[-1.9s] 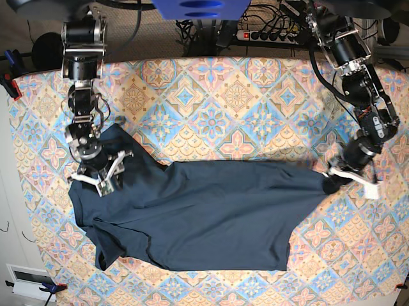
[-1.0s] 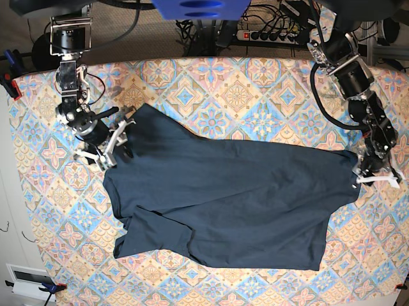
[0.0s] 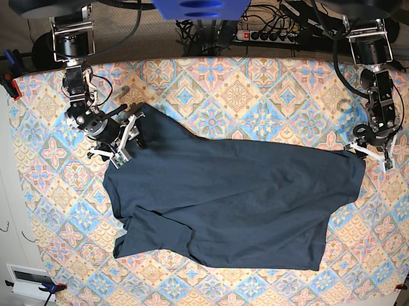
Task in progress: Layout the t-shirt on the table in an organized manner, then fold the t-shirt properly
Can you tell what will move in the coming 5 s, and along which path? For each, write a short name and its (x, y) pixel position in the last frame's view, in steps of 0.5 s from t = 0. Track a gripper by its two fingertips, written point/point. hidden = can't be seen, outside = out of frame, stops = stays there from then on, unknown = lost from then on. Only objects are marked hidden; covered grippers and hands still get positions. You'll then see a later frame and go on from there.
dark blue t-shirt: (226, 196) (226, 196) (227, 195) (230, 192) (233, 188) (237, 184) (242, 183) (253, 183) stops
robot's left gripper: (375, 145)/(360, 150) (369, 155)/(346, 164) (343, 153)/(343, 153) (356, 145)/(356, 145) (374, 123)/(365, 131) (382, 136)/(369, 147) (346, 159)/(339, 163) (380, 172)/(379, 173) (377, 164)/(373, 169) (373, 159)/(366, 165) (373, 159)/(366, 166)
robot's right gripper: (140, 143)/(127, 151) (140, 143)/(128, 152) (140, 143)/(127, 152) (139, 144)/(127, 152) (139, 147)/(126, 156) (139, 147)/(126, 156) (139, 147)/(126, 155) (139, 147)/(126, 156) (141, 151)/(128, 161) (139, 152)/(126, 158) (151, 143)/(139, 147)

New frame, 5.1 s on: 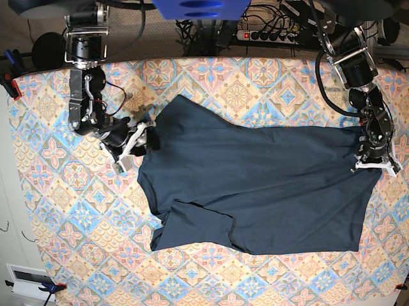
dark blue t-shirt: (256, 182) (256, 183) (253, 185) (251, 187) (251, 186) (251, 185) (251, 185) (256, 183) (263, 177) (262, 175) (263, 171)
robot's left gripper: (373, 159)/(366, 166) (373, 159)/(366, 166) (369, 160)/(361, 167) (376, 165)/(369, 171) (357, 139)/(348, 142) (348, 117)/(324, 124) (325, 125)/(313, 130) (370, 135)/(369, 135) (374, 108)/(374, 108) (371, 103)/(361, 110) (366, 93)/(355, 98)
robot's right gripper: (157, 140)/(144, 144) (165, 136)/(161, 138) (114, 203)/(113, 203) (107, 211)/(106, 212) (108, 206)/(107, 206) (109, 200)/(108, 201) (110, 196)/(108, 197) (109, 196)/(108, 197) (114, 197)/(113, 197) (107, 187)/(99, 189) (107, 187)/(97, 190)

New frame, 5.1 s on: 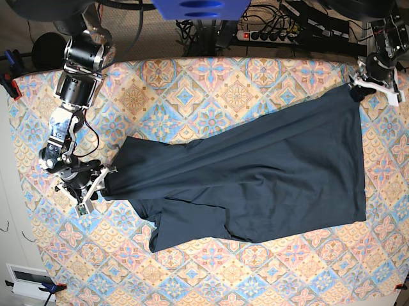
dark blue t-shirt: (263, 171) (263, 170) (263, 171) (263, 171) (263, 171) (256, 166) (252, 164) stops
robot's left gripper: (363, 90)/(352, 95) (357, 78)/(346, 83) (340, 83)/(329, 88) (341, 83)/(329, 88) (341, 83)/(329, 88) (341, 83)/(330, 88) (343, 83)/(332, 88) (339, 76)/(326, 75) (333, 70)/(320, 69) (345, 71)/(333, 73) (340, 72)/(329, 76)
robot's right gripper: (107, 188)/(97, 190) (102, 175)/(92, 178) (111, 147)/(101, 152) (129, 138)/(120, 141) (132, 138)/(122, 141) (112, 154)/(110, 154) (84, 153)/(82, 153) (102, 135)/(90, 137) (105, 134)/(94, 136) stops

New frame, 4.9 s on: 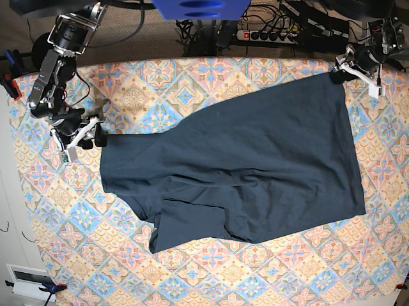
robot's left gripper: (343, 71)/(332, 74) (322, 74)/(314, 75) (357, 88)/(357, 88) (355, 87)/(354, 87) (351, 88)/(351, 88) (351, 88)/(351, 88) (352, 94)/(352, 94) (361, 98)/(360, 98) stops
robot's right gripper: (105, 137)/(94, 139) (105, 139)/(93, 141) (119, 137)/(107, 141) (125, 114)/(114, 117) (132, 96)/(122, 99) (146, 93)/(137, 97) (150, 86)/(148, 87) (151, 103)/(150, 104) (128, 95)/(117, 99) (150, 87)/(138, 91) (152, 85)/(151, 85)

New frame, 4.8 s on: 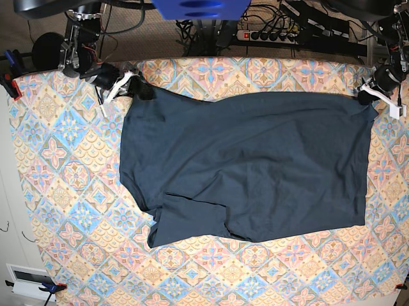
dark blue t-shirt: (245, 161) (247, 161) (252, 165) (258, 169) (260, 173) (261, 178) stops
robot's left gripper: (359, 97)/(359, 97) (362, 98)/(362, 98) (375, 96)/(375, 97) (374, 107)/(374, 107) (375, 139)/(374, 139) (385, 164)/(385, 164) (380, 152)/(380, 152) (375, 159)/(366, 165) (390, 136)/(380, 145) (380, 125)/(370, 133) (363, 134)/(355, 143)
robot's right gripper: (153, 86)/(151, 86) (151, 93)/(151, 93) (161, 87)/(161, 87) (155, 117)/(155, 117) (154, 143)/(154, 143) (153, 154)/(153, 154) (153, 160)/(152, 161) (149, 155)/(149, 155) (152, 154)/(146, 156) (156, 140)/(142, 145) (152, 133)/(138, 138)

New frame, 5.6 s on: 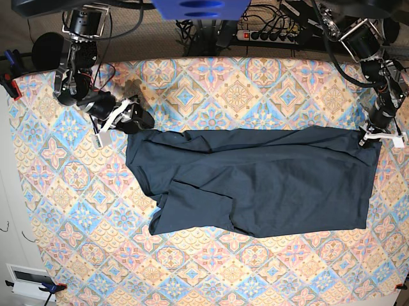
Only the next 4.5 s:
dark blue t-shirt: (259, 179) (260, 179) (261, 179) (260, 175) (256, 155) (248, 140) (246, 135) (243, 130) stops
robot's left gripper: (360, 143)/(360, 143) (364, 143)/(363, 144) (364, 142)/(363, 142) (364, 138)/(363, 139) (369, 119)/(369, 120) (362, 98)/(361, 99) (359, 92)/(358, 92) (356, 80)/(355, 81) (356, 75)/(348, 80) (386, 63)/(375, 73)
robot's right gripper: (153, 119)/(139, 123) (142, 116)/(130, 118) (151, 131)/(143, 131) (146, 132)/(145, 132) (130, 110)/(129, 110) (119, 90)/(118, 89) (112, 83)/(112, 83) (112, 79)/(112, 79) (113, 79)/(108, 78) (100, 80)/(95, 79)

